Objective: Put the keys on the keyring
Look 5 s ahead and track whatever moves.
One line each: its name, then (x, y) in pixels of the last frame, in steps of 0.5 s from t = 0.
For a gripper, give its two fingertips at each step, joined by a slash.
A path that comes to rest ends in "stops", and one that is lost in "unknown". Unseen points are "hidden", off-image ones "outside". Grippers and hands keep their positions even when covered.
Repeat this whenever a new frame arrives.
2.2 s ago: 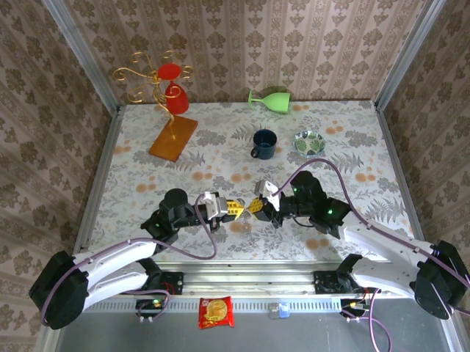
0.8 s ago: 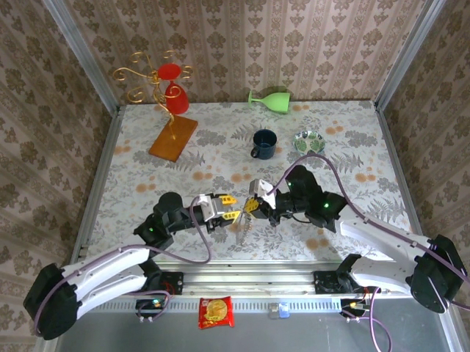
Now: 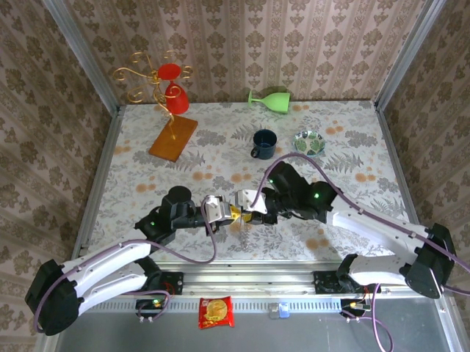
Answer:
robot's right gripper: (244, 217)/(243, 209) (246, 217)/(247, 208) (244, 212)/(244, 212) (244, 213)/(244, 212) (248, 217)/(248, 208) (250, 216)/(253, 207) (249, 219)/(250, 213) (247, 221)/(247, 220) (253, 219)/(254, 210) (248, 216)/(249, 211) (249, 215)/(249, 215)

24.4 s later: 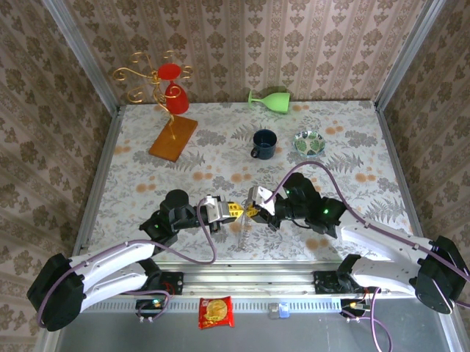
large metal keyring plate: (242, 225) (245, 225) (248, 224) (242, 224) (195, 225) (205, 224) (225, 227) (238, 237) stops
key with black tag: (247, 214) (249, 213) (251, 211) hidden hidden hidden hidden hidden hidden (271, 234) (271, 235)
robot's left gripper: (243, 210)/(243, 210) (242, 210)/(242, 210) (240, 206)/(242, 217) (213, 181)/(224, 196) (153, 169)/(171, 171) (145, 171)/(164, 170) (151, 173)/(169, 172) (159, 173)/(176, 172) (164, 170)/(181, 171) (177, 168)/(194, 171) (181, 165)/(198, 169)
robot's right gripper: (247, 213)/(247, 212) (251, 210)/(251, 209) (252, 209)/(252, 208) (245, 205)/(245, 204) (203, 210)/(203, 208) (218, 203)/(218, 202) (249, 211)/(249, 210) (269, 234)/(269, 233) (274, 240)/(274, 232) (267, 212)/(272, 209) (268, 226)/(274, 227)

